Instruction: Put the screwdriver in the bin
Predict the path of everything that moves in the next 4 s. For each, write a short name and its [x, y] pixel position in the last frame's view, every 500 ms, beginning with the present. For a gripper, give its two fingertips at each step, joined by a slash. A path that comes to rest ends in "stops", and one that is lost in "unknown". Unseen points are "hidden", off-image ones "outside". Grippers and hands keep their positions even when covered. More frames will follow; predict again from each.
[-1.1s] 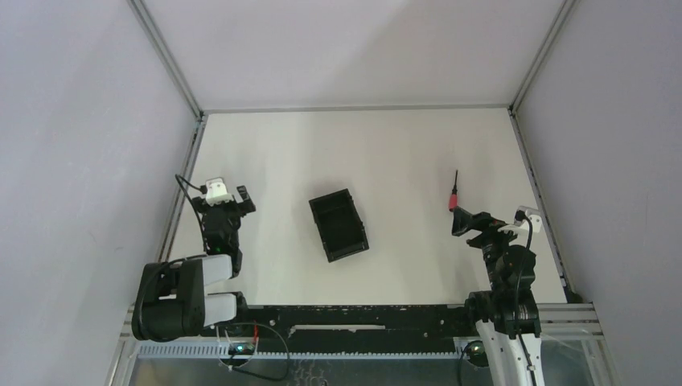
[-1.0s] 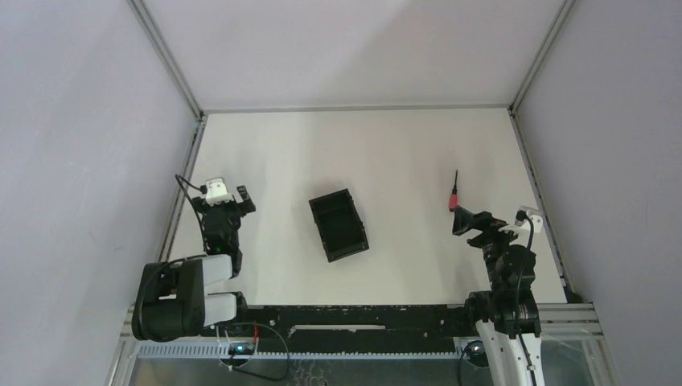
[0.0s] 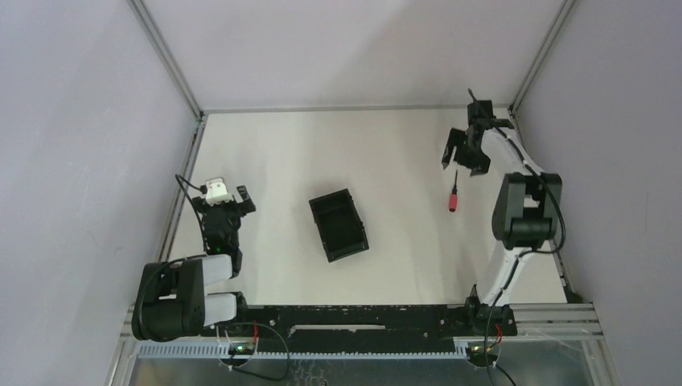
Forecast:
red-handled screwdriver: [454, 193] [455, 193] [464, 168] [406, 186] [335, 212] [340, 225] stops
right gripper: [444, 167]/[471, 175] [451, 187]/[461, 189] [460, 167]/[467, 168] [402, 187]/[409, 185] [332, 214]/[338, 210] [336, 225]/[341, 221] [331, 220]/[340, 216] [362, 206]/[374, 213] [403, 214]/[411, 223]

